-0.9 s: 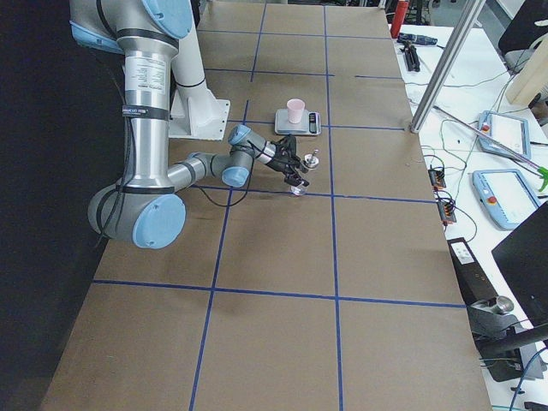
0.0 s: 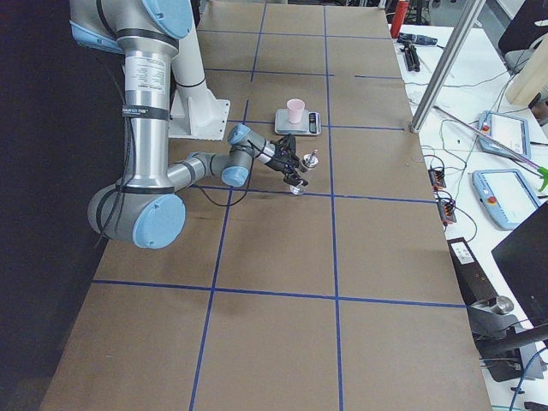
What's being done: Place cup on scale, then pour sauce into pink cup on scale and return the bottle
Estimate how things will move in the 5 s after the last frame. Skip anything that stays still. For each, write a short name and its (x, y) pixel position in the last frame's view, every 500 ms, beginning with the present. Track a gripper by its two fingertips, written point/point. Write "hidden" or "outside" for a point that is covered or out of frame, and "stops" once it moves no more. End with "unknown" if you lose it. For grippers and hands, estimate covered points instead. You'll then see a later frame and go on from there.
robot's right gripper: (306, 172)/(307, 184) (305, 172)/(306, 185) (304, 171)/(305, 186) (299, 169)/(300, 186) (288, 175)/(290, 192) (277, 177)/(278, 195) (263, 178)/(264, 196) (251, 169)/(251, 187) (251, 157)/(249, 176) (262, 149)/(262, 169) (287, 160)/(291, 181)

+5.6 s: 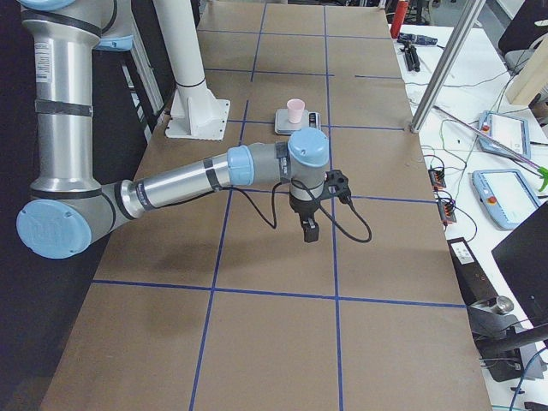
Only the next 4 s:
robot's left gripper: outside/(317, 1) outside outside outside outside stops
robot's right gripper: (299, 211)/(308, 237) (291, 247)/(301, 275) (281, 265)/(286, 295) (282, 269)/(286, 299) (288, 266)/(292, 296) (291, 263)/(294, 294) (304, 259)/(305, 290) (311, 262)/(311, 292) (312, 261)/(312, 292)

